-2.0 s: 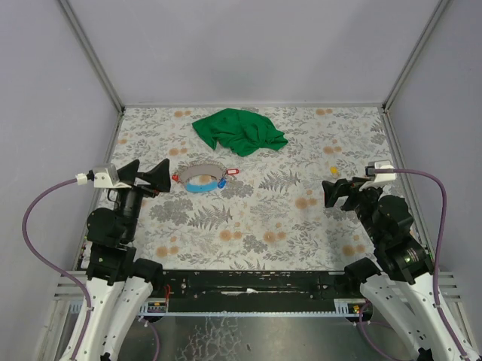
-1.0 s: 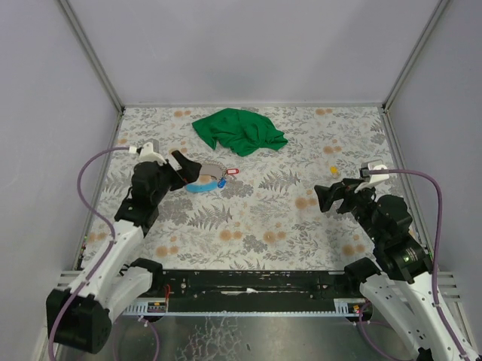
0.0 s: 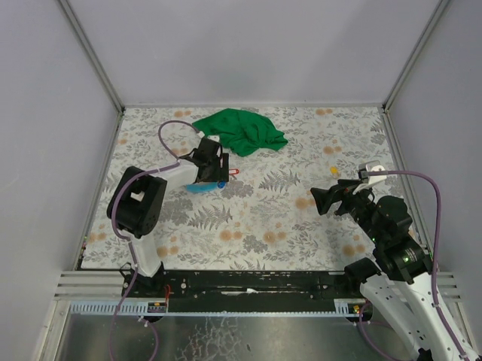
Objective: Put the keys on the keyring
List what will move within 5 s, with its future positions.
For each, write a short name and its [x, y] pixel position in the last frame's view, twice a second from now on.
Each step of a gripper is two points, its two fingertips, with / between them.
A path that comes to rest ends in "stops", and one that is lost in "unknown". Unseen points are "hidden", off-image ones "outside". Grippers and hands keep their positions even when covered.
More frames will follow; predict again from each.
grey keyring holder with blue handle and key tags: [203, 178] [208, 183] [227, 203] [230, 209] [233, 210] [233, 211] [233, 211] [244, 212] [245, 215] [245, 212] [244, 209]
robot's left gripper: [207, 178]/[225, 177] [221, 183]/[227, 184] [242, 206]/[246, 208] [246, 214]/[249, 216] [249, 216]/[252, 219] [252, 219]/[255, 223] [252, 220]/[255, 224] [238, 200]/[250, 210] [241, 201]/[250, 200] [247, 210]/[255, 202] [250, 206]/[254, 200]
robot's right gripper: [312, 188]/[337, 180] [311, 189]/[335, 181] [306, 190]/[330, 182] [292, 189]/[314, 185] [266, 198]/[280, 197] [254, 200]/[260, 201] [251, 200]/[253, 201] [254, 193]/[255, 193] [256, 196]/[258, 195] stops

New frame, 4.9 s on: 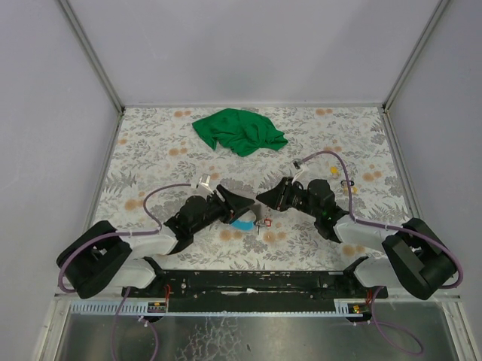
grey keyring holder with blue handle and key tags: [244, 211] [241, 202] [238, 198] [231, 183] [233, 173] stops
robot's left gripper: [250, 206]/[253, 200] [251, 200]/[252, 198] [247, 196]/[247, 195] [239, 182]/[240, 181] [240, 175]/[241, 176] stops
robot's right gripper: [257, 196]/[259, 196] [256, 194]/[257, 194] [255, 193]/[258, 192] [264, 195]/[279, 181] [266, 204]/[279, 188] [260, 203]/[266, 193] [251, 207]/[255, 199] [247, 204]/[250, 200] [247, 201]/[251, 196] [246, 201]/[252, 194] [251, 198]/[255, 194]

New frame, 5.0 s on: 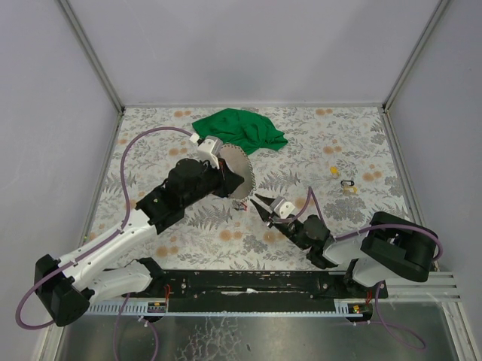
grey keyring holder with blue handle and key tags: [236, 173] [236, 173] [236, 173] [235, 174] [235, 174] [234, 175] [234, 183] [245, 206] [243, 217] [242, 220] [239, 220]
robot's left gripper: [242, 178]/[243, 178] [242, 178]/[243, 178] [242, 179]/[243, 180] [243, 180]/[244, 180] [243, 181]/[244, 181] [241, 180]/[242, 180] [241, 182]/[242, 182] [230, 193]/[240, 192] [229, 203]/[240, 204] [232, 191]/[241, 194] [234, 191]/[243, 197]
robot's right gripper: [251, 198]/[255, 194] [248, 201]/[251, 197] [247, 201]/[249, 198] [245, 201]/[247, 198] [245, 200]/[248, 198] [248, 199]/[249, 198] [251, 200]/[252, 199] [251, 200]/[251, 200] [251, 202]/[251, 202] [249, 201]/[249, 201] [246, 203]/[246, 203]

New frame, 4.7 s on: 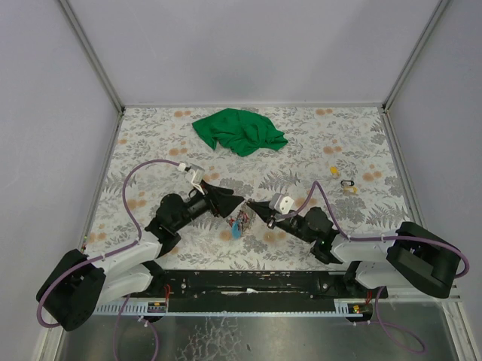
grey keyring holder with blue handle and key tags: [241, 220] [238, 220] [243, 217] [248, 219] [249, 225] [250, 227] [250, 229] [250, 230] [248, 231] [245, 230] [248, 227]
robot's left gripper: [234, 190]/[243, 196] [234, 193]/[243, 198] [235, 187]/[244, 191] [232, 196]/[241, 206] [243, 199]/[246, 209] [246, 210]/[247, 218] [249, 216]/[249, 219] [249, 216]/[249, 221] [250, 217]/[250, 221] [250, 214]/[250, 214] [251, 208]/[251, 208]
robot's right gripper: [248, 202]/[248, 202] [245, 203]/[245, 203] [243, 206]/[243, 206] [250, 205]/[250, 205] [249, 215]/[249, 215] [250, 219]/[250, 219] [251, 221]/[251, 221] [251, 221]/[251, 221] [250, 221]/[250, 221] [250, 219]/[250, 219] [254, 212]/[254, 212]

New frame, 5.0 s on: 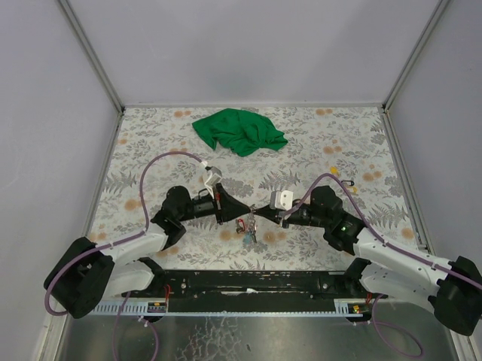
robot's left gripper: [250, 207]/[250, 207] [243, 206]/[245, 207] [244, 208]/[246, 216] [250, 211]/[251, 217] [251, 214]/[251, 214] [254, 209]/[254, 209] [257, 211]/[257, 211] stops
robot's right gripper: [254, 211]/[254, 211] [254, 211]/[254, 211] [253, 213]/[253, 213] [251, 214]/[251, 214] [250, 214]/[250, 213] [257, 218]/[259, 209] [261, 215]/[262, 204] [260, 215]/[261, 208] [257, 213]/[258, 207] stops

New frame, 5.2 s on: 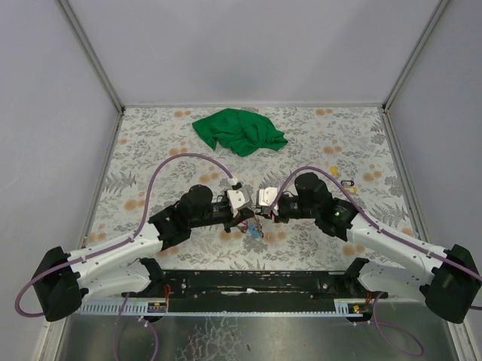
robot's right gripper: [256, 213]/[256, 208] [256, 213]/[256, 213] [255, 213]/[255, 213] [254, 211]/[254, 211] [254, 212]/[254, 212] [254, 213]/[254, 211] [259, 210]/[263, 199] [257, 212]/[263, 200] [253, 215]/[259, 202] [257, 227]/[261, 208] [260, 228]/[260, 211]

